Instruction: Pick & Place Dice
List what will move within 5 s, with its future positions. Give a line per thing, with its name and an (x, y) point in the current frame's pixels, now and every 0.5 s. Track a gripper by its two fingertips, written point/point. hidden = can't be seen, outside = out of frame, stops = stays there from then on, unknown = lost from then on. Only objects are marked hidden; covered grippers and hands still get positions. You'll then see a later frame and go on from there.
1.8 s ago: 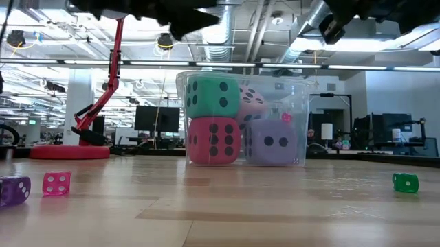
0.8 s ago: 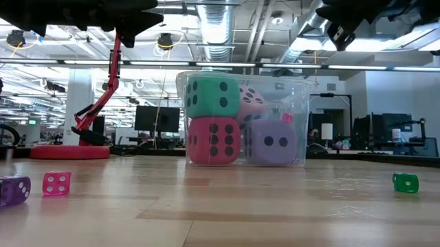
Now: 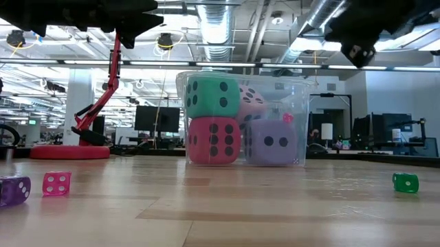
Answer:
small green die: (406, 183) (406, 183) (406, 183) (406, 183) (406, 183) (406, 183) (406, 183) (406, 183) (407, 172) (408, 155) (410, 138)
robot's left gripper: (163, 17)/(157, 4) (163, 20)/(157, 7) (162, 23)/(156, 11) stops
robot's right gripper: (330, 27)/(325, 37) (339, 64)/(338, 66) (356, 82)/(356, 82) (406, 126)/(406, 127) (419, 142)/(418, 142) (406, 141)/(404, 147) (410, 138)/(403, 148) (403, 154)/(394, 160) (411, 192)/(399, 189) (408, 193)/(402, 191) (410, 147)/(407, 150)

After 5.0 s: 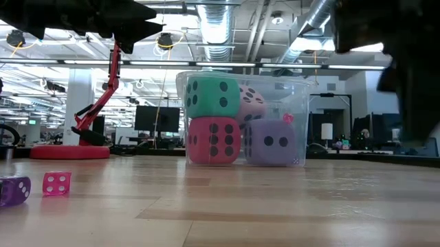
small green die: (410, 138) (337, 69) (289, 63) hidden (241, 158) stops
robot's left gripper: (162, 25)/(156, 13) (162, 25)/(156, 13) (162, 25)/(156, 13) (162, 25)/(156, 14) (162, 25)/(156, 14) (162, 26)/(156, 14) (162, 26)/(156, 14) (164, 37)/(159, 24) (160, 47)/(151, 34) (134, 16)/(122, 2) outside
robot's right gripper: (410, 147)/(407, 150) (327, 44)/(328, 48) (286, 64)/(290, 66) (278, 75)/(289, 77) (279, 64)/(288, 69) (308, 39)/(308, 43) (332, 15)/(332, 18) (299, 33)/(299, 34) (276, 45)/(276, 46) (266, 42)/(266, 42) (290, 25)/(290, 25)

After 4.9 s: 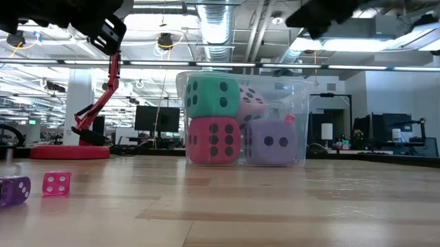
robot's left gripper: outside outside outside (197, 31)/(198, 20) outside outside (123, 88)/(123, 88) (98, 102)/(98, 102) (109, 103)/(106, 99) (111, 104)/(101, 93) (121, 102)/(113, 89)
robot's right gripper: (285, 23)/(285, 23) (324, 23)/(324, 23) (332, 11)/(331, 12) (332, 17)/(332, 18) stops

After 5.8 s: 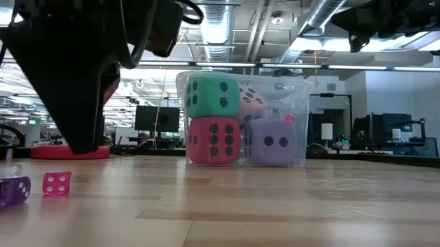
small pink die: (56, 183) (61, 184) (67, 185) (67, 185) (67, 185) (68, 184) (71, 183) (74, 183) (74, 183) (107, 140) (166, 74)
robot's left gripper: (91, 154)/(84, 155) (71, 172)/(57, 175) (78, 171)/(66, 173) (85, 176)/(72, 178) (77, 189)/(61, 195) (77, 189)/(61, 195) (77, 190)/(70, 192) (77, 190)/(71, 192) (77, 190)/(71, 192) (88, 177)/(83, 178) (176, 69)/(178, 64)

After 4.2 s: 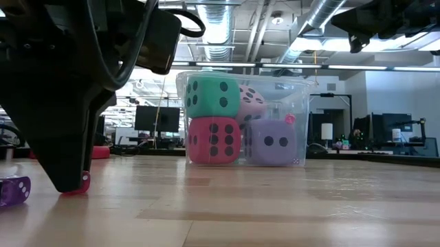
small pink die: (74, 183) (129, 112) (191, 50) (225, 48) hidden hidden hidden hidden hidden hidden hidden
robot's left gripper: (77, 189)/(71, 192) (121, 132)/(120, 130) (198, 49)/(201, 45) (230, 48)/(233, 46) (231, 68)/(235, 67) (224, 81)/(229, 80) (222, 81)/(232, 78) (225, 69)/(230, 67) (229, 38)/(229, 37) outside outside

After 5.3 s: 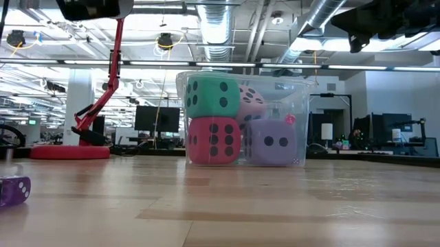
small purple die: (13, 191) (13, 191) (13, 191) (13, 191) (16, 190) (22, 188) (29, 186) (36, 184) (65, 180) (103, 174) (104, 174)
robot's left gripper: (95, 4)/(95, 3) (43, 76)/(42, 75) (64, 108)/(36, 89) (76, 126)/(34, 102) (40, 183)/outside (39, 195)/outside (41, 194)/outside (68, 188)/(38, 191) (93, 185)/(76, 189) (139, 176)/(132, 180) (149, 166)/(144, 168)

